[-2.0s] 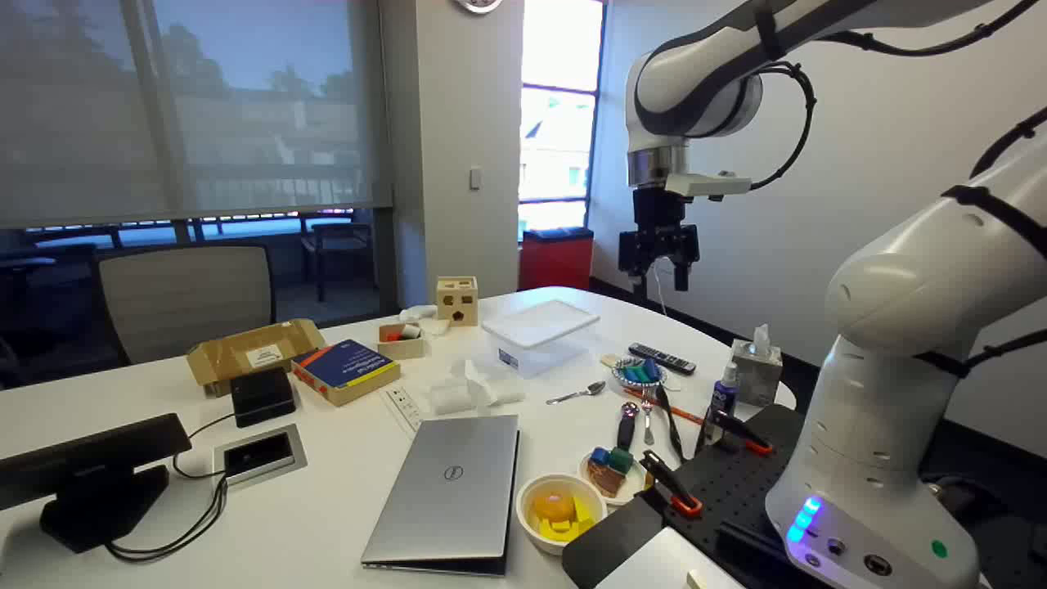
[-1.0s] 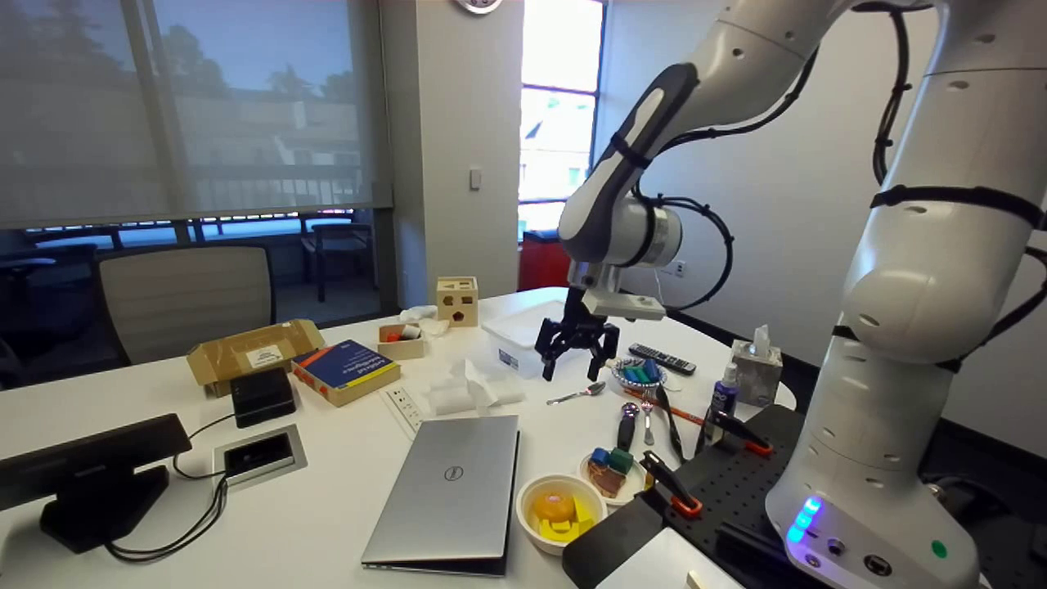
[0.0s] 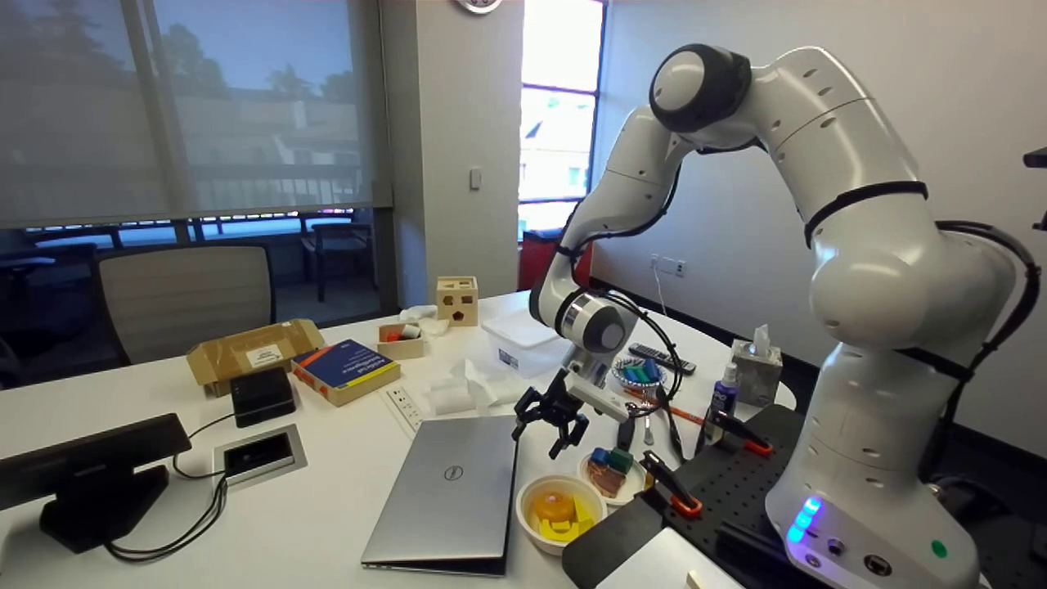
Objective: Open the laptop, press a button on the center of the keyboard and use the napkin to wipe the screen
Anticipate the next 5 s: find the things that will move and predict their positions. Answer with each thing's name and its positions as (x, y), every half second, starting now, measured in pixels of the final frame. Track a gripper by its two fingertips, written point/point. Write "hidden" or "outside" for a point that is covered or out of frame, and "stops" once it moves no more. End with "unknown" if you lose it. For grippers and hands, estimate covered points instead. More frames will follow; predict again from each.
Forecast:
gripper: (552, 457)/(518, 441) (544, 470)/(512, 453) (531, 467)/(500, 450) (521, 456)/(491, 439) (517, 453)/(488, 437) (516, 454)/(487, 439) (514, 453)/(487, 438) (511, 446)/(485, 432) (501, 431)/(478, 418) (488, 417)/(467, 405) (470, 410)/(451, 399)

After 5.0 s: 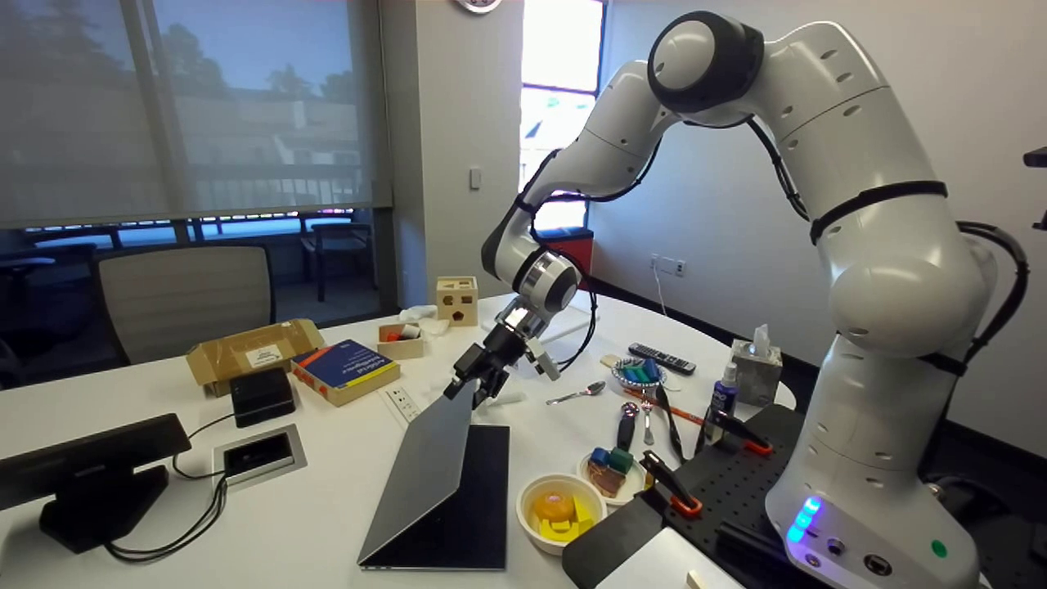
silver Dell laptop: (443, 486) (442, 486) (440, 486) (432, 483) (422, 478) (417, 476) stops
gripper: (470, 410)/(451, 399) (453, 403)/(437, 395) (434, 391)/(419, 385) (407, 383)/(391, 378) (389, 382)/(373, 377) (372, 384)/(355, 380) (373, 384)/(354, 382) (409, 392)/(383, 394) (436, 417)/(422, 423) (455, 444)/(455, 444) (454, 463)/(454, 463)

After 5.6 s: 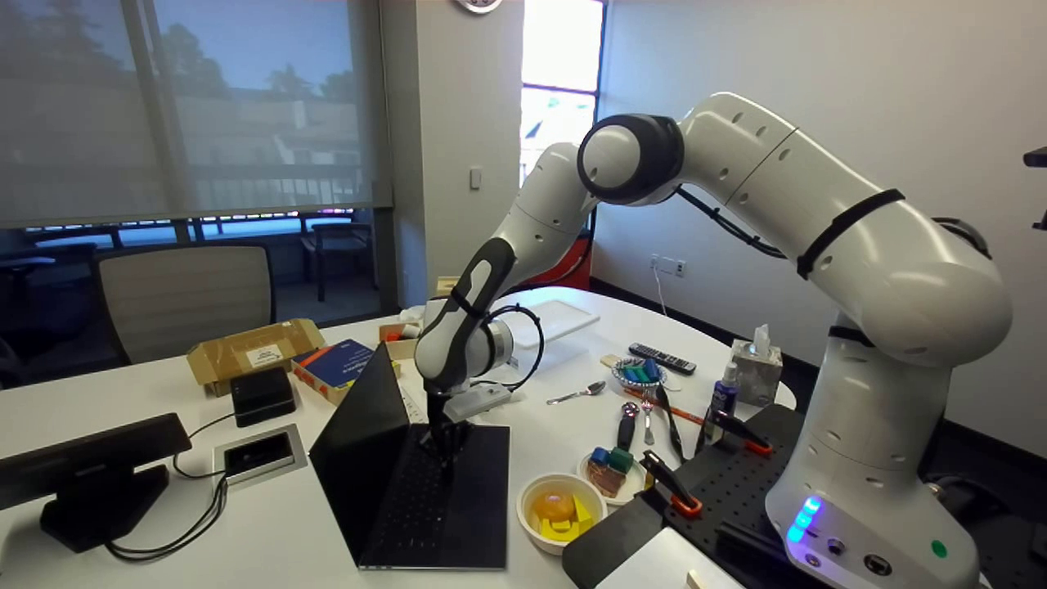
white paper napkin: (463, 388) (463, 388) (463, 388) (463, 388) (463, 388) (464, 390) (466, 392) (458, 393) (440, 398) (429, 412) (415, 432)
gripper: (447, 475)/(447, 475) (448, 471)/(443, 474) (447, 431)/(439, 435) (481, 386)/(454, 395) (492, 374)/(458, 385) (491, 381)/(461, 391) (478, 388)/(467, 392) (466, 390)/(465, 390) (438, 390)/(438, 390) (428, 395)/(427, 395) (408, 415)/(408, 415)

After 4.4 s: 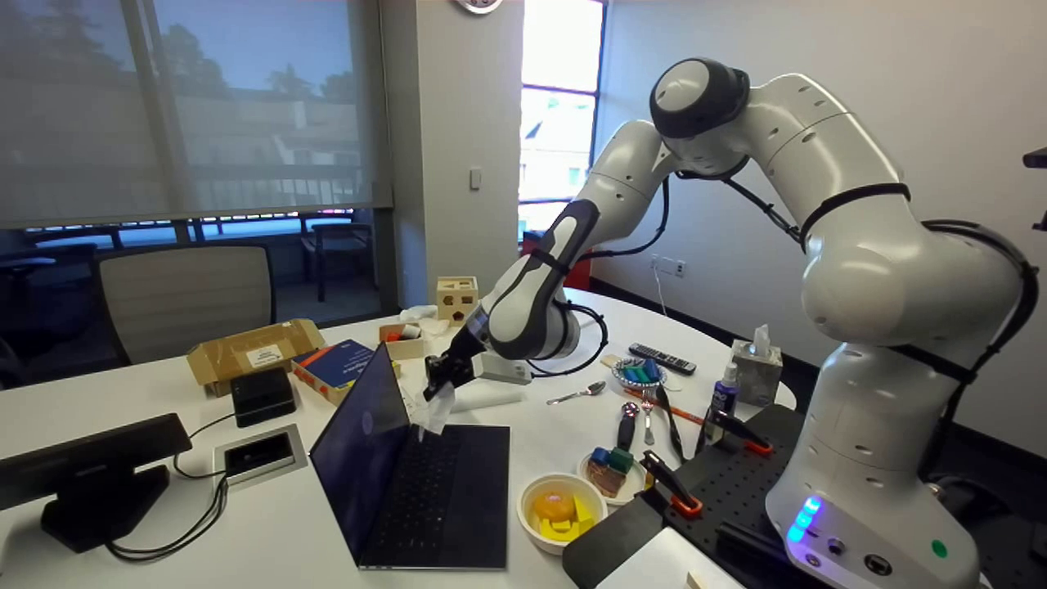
white paper napkin: (432, 409) (419, 425) (398, 461) (387, 451) (376, 441) (380, 419) (388, 404) (392, 410) (390, 425) (387, 442) (382, 460)
gripper: (428, 396)/(428, 396) (415, 404)/(414, 404) (389, 450)/(388, 450) (378, 454)/(378, 454) (365, 426)/(365, 426) (371, 398)/(371, 398) (382, 382)/(382, 382) (389, 390)/(388, 390) (381, 407)/(381, 407) (379, 426)/(378, 426) (372, 449)/(372, 449)

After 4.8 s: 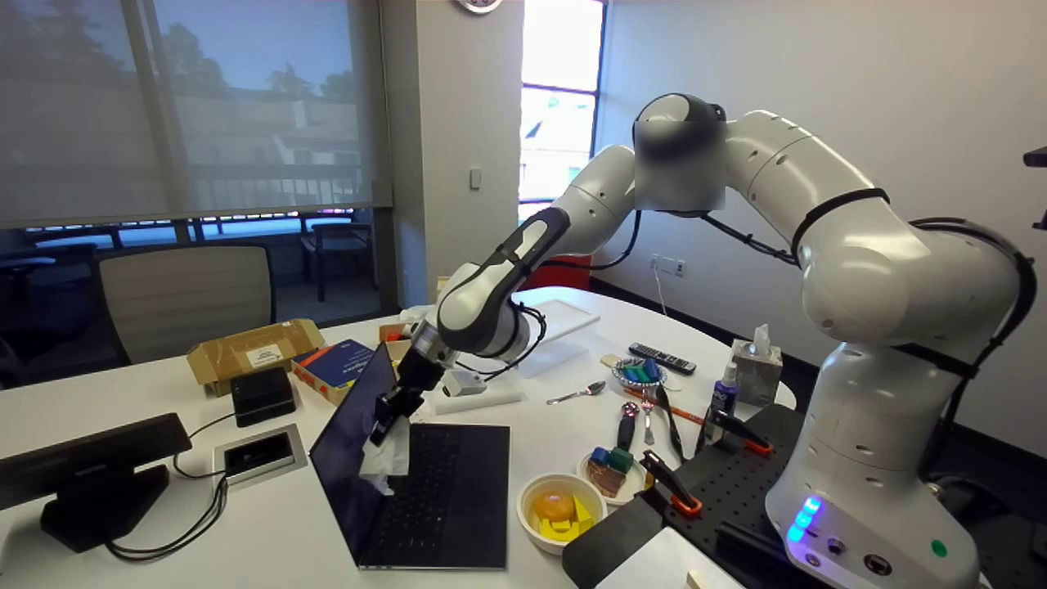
white paper napkin: (386, 453) (375, 470) (371, 461) (372, 441) (381, 407) (393, 402) (407, 396) (429, 388) (451, 379) stops
gripper: (376, 441)/(376, 441) (365, 456)/(365, 456) (356, 452)/(356, 452) (361, 422)/(360, 422) (368, 388)/(368, 388) (380, 374)/(380, 375) (398, 381)/(398, 381) (423, 370)/(422, 370) (453, 360)/(452, 360) (467, 362)/(453, 363) (476, 359)/(443, 362)

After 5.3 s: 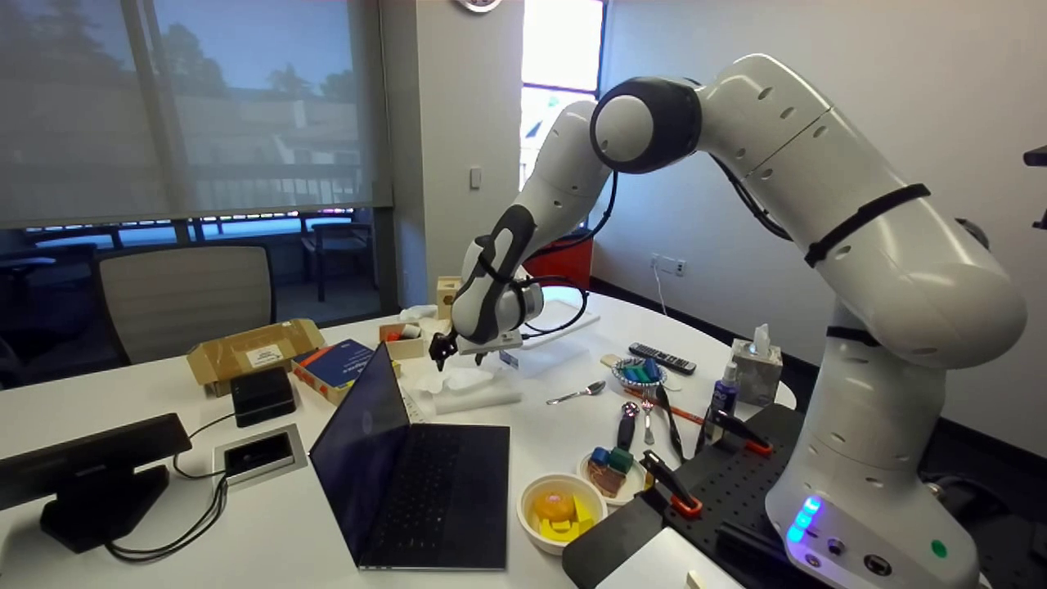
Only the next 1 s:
gripper: (476, 362)/(441, 367) (493, 374)/(455, 387) (493, 389)/(457, 409)

